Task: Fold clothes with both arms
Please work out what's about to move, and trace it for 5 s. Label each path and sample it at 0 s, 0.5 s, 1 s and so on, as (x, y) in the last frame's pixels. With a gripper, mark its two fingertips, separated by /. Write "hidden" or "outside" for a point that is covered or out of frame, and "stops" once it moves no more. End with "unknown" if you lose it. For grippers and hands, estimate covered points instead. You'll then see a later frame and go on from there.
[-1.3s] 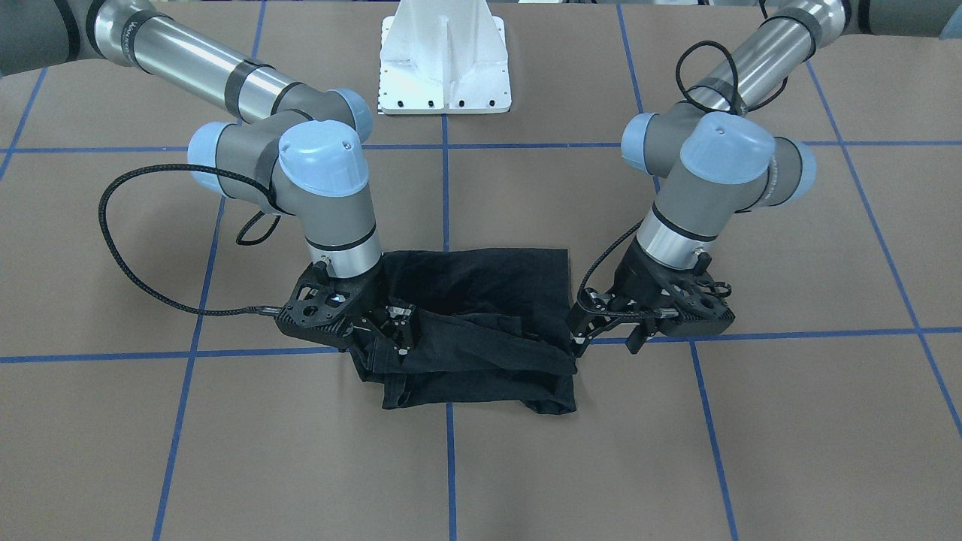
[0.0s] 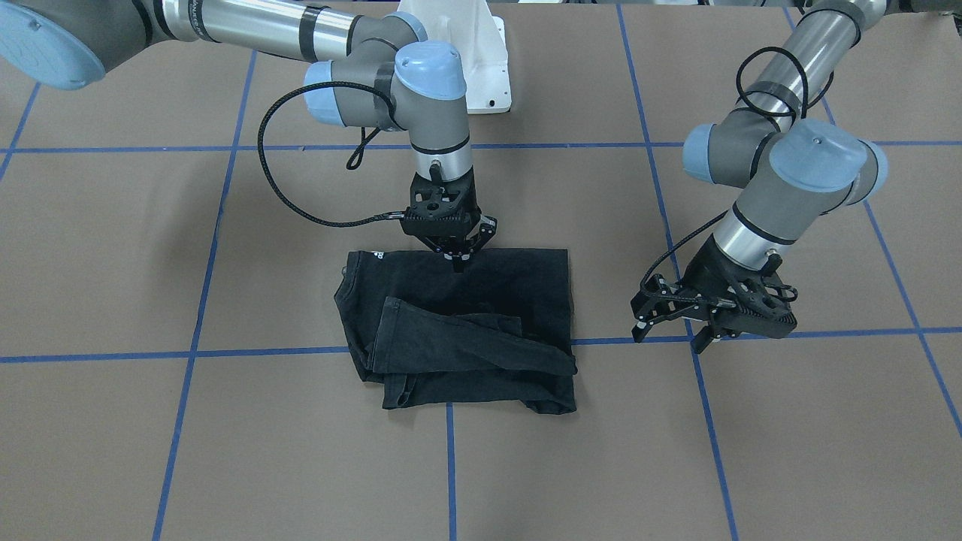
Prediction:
robot's left gripper: (692, 350)/(637, 339) (691, 347)/(636, 335) (688, 333)/(633, 319) (690, 326)/(635, 312) (714, 315)/(657, 303) (830, 280)/(761, 266) outside/(932, 217) outside outside outside outside
robot's right gripper: (459, 271)/(459, 271) (455, 320)/(455, 320) (404, 409)/(404, 409) (398, 448)/(398, 448) (388, 417)/(363, 416) (300, 337)/(229, 338) (147, 270)/(65, 280) outside outside outside outside

